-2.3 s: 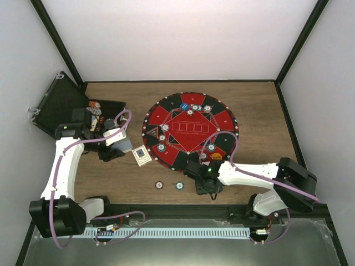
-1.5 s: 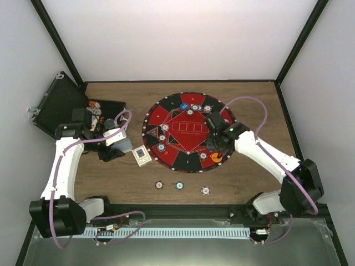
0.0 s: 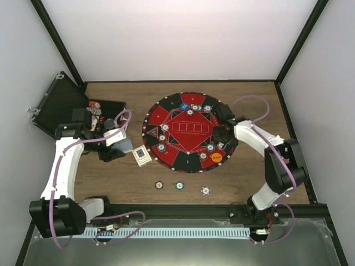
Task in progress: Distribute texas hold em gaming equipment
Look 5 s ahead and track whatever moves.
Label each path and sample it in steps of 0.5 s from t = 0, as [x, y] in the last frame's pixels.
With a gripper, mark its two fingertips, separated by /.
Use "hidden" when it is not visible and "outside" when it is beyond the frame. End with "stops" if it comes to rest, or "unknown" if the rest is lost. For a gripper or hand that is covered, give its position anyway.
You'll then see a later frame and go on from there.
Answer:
deck of blue-backed cards: [123, 146] [124, 146] [125, 146] [127, 147] [130, 148] [132, 149] [133, 151] [134, 151] stops
blue-backed playing card: [123, 146] [124, 146] [125, 146] [127, 147] [130, 148] [132, 149] [134, 150] [134, 151] stops
robot's left gripper: [121, 142]/[125, 155] [122, 142]/[125, 155] [123, 142]/[127, 155] [126, 142]/[129, 156] [129, 143]/[131, 157] [133, 143]/[134, 158] [132, 142]/[135, 164] [133, 144]/[135, 161] [135, 145]/[137, 161] [134, 145]/[137, 163] [133, 145]/[136, 165]
robot's right gripper: [216, 138]/[230, 141] [201, 126]/[217, 129] [166, 132]/[180, 134] [142, 140]/[151, 143] [135, 148]/[143, 151] [128, 149]/[132, 152] [129, 151]/[131, 152] [131, 151]/[132, 152] stops

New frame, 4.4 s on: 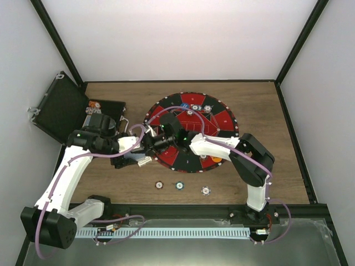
blue-backed playing card: [136, 152] [136, 152] [137, 152] [138, 152] [139, 151] [139, 151] [139, 151] [142, 150] [146, 149] [161, 133] [162, 126]
robot's right gripper: [131, 152]/[133, 153] [131, 152]/[133, 153] [131, 152]/[133, 153] [131, 152]/[134, 154] [133, 152]/[138, 155] [134, 152]/[140, 155] [138, 151]/[143, 153] [143, 149]/[146, 151] [146, 147]/[146, 147] [165, 132]/[165, 132] [163, 123]/[163, 123]

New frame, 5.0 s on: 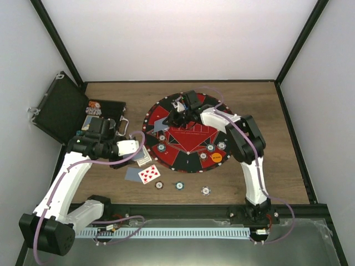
robot's right gripper: [163, 124]/[163, 124] [159, 124]/[163, 125] [156, 116]/[169, 120] [148, 144]/[160, 147] [144, 144]/[153, 148] [134, 151]/[143, 153] [130, 151]/[138, 155] [132, 150]/[140, 153] [138, 148]/[144, 150] stops

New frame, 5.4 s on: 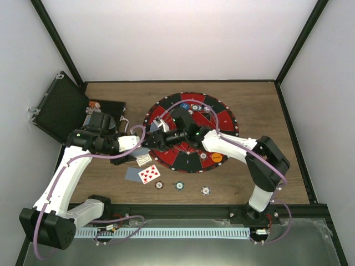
blue-backed playing card: [140, 149] [139, 150] [141, 149] [158, 132] [171, 119] [184, 106] [189, 102] stops
robot's right gripper: [143, 145]/[147, 146] [146, 146]/[146, 146] [149, 145]/[149, 145] [166, 134]/[166, 134] [189, 99]/[189, 99] [193, 102]/[193, 102] [196, 96]/[203, 99] [179, 105]/[192, 109] [158, 138]/[170, 142] [148, 144]/[157, 147] [139, 151]/[148, 154]

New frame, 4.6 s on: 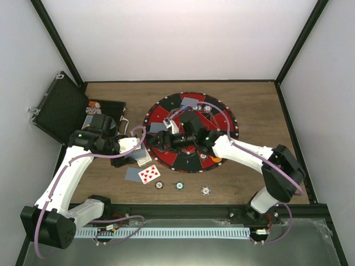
blue-backed playing card: [136, 151] [137, 151] [140, 151] [144, 150] [150, 148] [182, 139] [206, 147] [210, 151] stops
robot's right gripper: [147, 145]/[157, 148] [138, 150]/[147, 153] [134, 151]/[141, 154] [142, 149]/[145, 150] [147, 147]/[147, 147] [183, 137]/[183, 137] [206, 145]/[206, 145] [212, 149]/[217, 152] [214, 138]/[225, 143] [156, 145]/[168, 149] [145, 148]/[155, 154]

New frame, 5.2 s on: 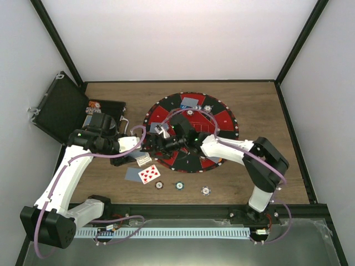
blue-backed playing card: [136, 150] [139, 150] [140, 150] [142, 149] [145, 148] [150, 146] [161, 135] [164, 127] [161, 127] stops
robot's right gripper: [140, 151]/[149, 156] [133, 149]/[141, 155] [140, 149]/[145, 152] [143, 147]/[149, 150] [145, 147]/[146, 148] [150, 144]/[152, 145] [155, 140]/[155, 140] [164, 121]/[164, 121] [161, 121]/[165, 123] [167, 123]/[177, 125] [152, 145]/[164, 146]

